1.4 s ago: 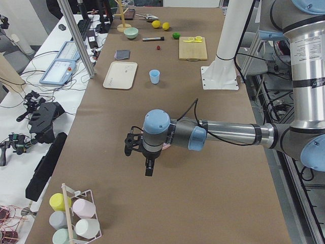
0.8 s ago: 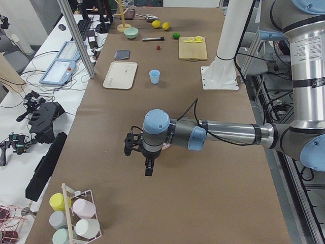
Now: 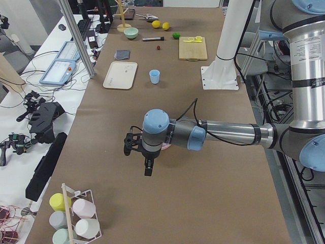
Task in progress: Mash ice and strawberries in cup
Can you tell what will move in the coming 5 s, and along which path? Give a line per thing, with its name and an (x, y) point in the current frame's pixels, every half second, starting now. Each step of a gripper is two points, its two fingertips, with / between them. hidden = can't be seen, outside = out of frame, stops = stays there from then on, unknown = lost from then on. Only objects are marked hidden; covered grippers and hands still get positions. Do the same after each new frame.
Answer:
robot's left gripper: (147, 173)/(149, 155) (146, 172)/(148, 154) (144, 170)/(147, 152) (141, 168)/(145, 150) (145, 175)/(147, 157) (146, 178)/(149, 159) (144, 175)/(147, 157) (143, 171)/(146, 153) (141, 155)/(144, 137) (144, 137)/(145, 122) (154, 130)/(153, 117)

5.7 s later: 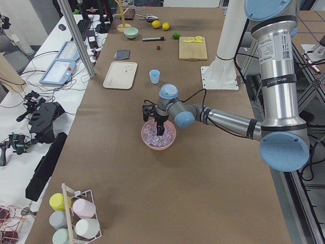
clear ice cube: (160, 136) (160, 136) (160, 136) (160, 136) (160, 136) (160, 136) (160, 136) (158, 129) (153, 115) (148, 100) (150, 83)
robot's left gripper: (158, 135)/(156, 122) (158, 135)/(157, 124) (159, 136)/(158, 126) (158, 137)/(158, 128) (158, 137)/(158, 129) (158, 137)/(158, 130) (159, 137)/(158, 131) (158, 134)/(158, 131) (156, 129)/(156, 125) (145, 109)/(145, 106) (147, 80)/(147, 77)

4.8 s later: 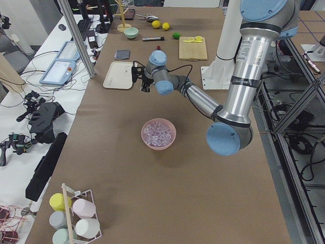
clear ice cube: (146, 91) (156, 73) (158, 71) hidden hidden hidden hidden hidden hidden hidden hidden
robot's left gripper: (143, 91)/(143, 88) (154, 72)/(153, 70) (157, 70)/(157, 68) (156, 72)/(156, 69) (157, 75)/(156, 66) (155, 72)/(154, 62) (148, 86)/(149, 77) (140, 110)/(144, 100) (144, 129)/(148, 117) (149, 133)/(154, 121) (153, 136)/(160, 125)

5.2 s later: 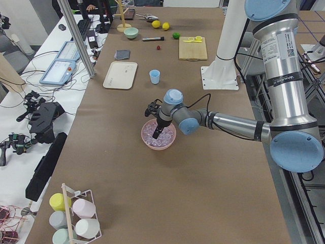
robot's left gripper: (155, 138)/(162, 127) (158, 144)/(165, 133) (160, 144)/(165, 136) (160, 144)/(165, 137) (160, 144)/(164, 137) (160, 145)/(165, 138) (161, 145)/(165, 138) (162, 145)/(166, 138) (163, 145)/(166, 139) (164, 143)/(165, 141) (165, 138)/(165, 138)

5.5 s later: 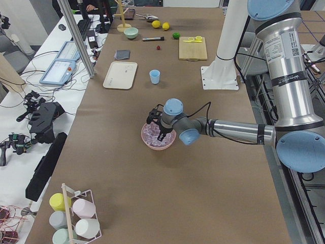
robot's left gripper: (161, 139)/(163, 135) (155, 137)/(160, 125) (145, 131)/(149, 120) (139, 132)/(144, 122) (138, 135)/(143, 124) (140, 135)/(145, 124) (145, 136)/(149, 125) (148, 138)/(152, 127) stops

